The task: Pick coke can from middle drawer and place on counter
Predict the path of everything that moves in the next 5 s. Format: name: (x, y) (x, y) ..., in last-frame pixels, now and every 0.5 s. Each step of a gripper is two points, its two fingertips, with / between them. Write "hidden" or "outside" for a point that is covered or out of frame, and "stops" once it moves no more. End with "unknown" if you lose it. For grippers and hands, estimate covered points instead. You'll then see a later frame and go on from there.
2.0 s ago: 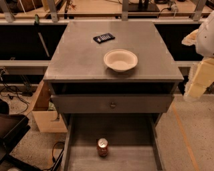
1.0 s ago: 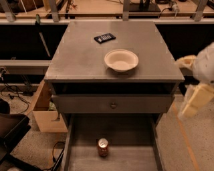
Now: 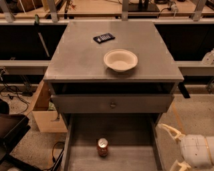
robot gripper: (158, 126)/(166, 170) (159, 126)/(167, 170) (150, 126)/(152, 170) (138, 126)/(133, 170) (128, 127)/(123, 167) (118, 128)/(112, 165) (110, 127)/(103, 162) (103, 128)/(98, 160) (98, 134)/(94, 157) (95, 138)/(93, 155) (94, 140)/(92, 154)

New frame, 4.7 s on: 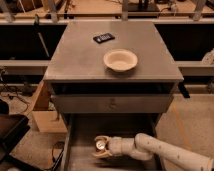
red coke can: (101, 149) (101, 148) (103, 140) (107, 127) (107, 106) (106, 97) (98, 82) (88, 63) (80, 50) (72, 43) (69, 46)
robot gripper: (95, 139)/(93, 154) (93, 140)/(92, 154) (94, 131)/(93, 144) (97, 117)/(96, 130) (96, 93)/(94, 106) (94, 84)/(92, 96) (87, 67)/(84, 78) (79, 47)/(74, 56) (72, 34)/(66, 41) (66, 28)/(59, 33) (63, 31)/(55, 36)

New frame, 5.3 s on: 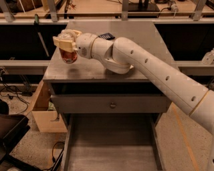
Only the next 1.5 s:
red coke can: (67, 48) (68, 51) (68, 53) (68, 54)
robot gripper: (61, 33)/(53, 38) (62, 36)/(54, 41) (62, 38)/(55, 44) (63, 40)/(55, 45)

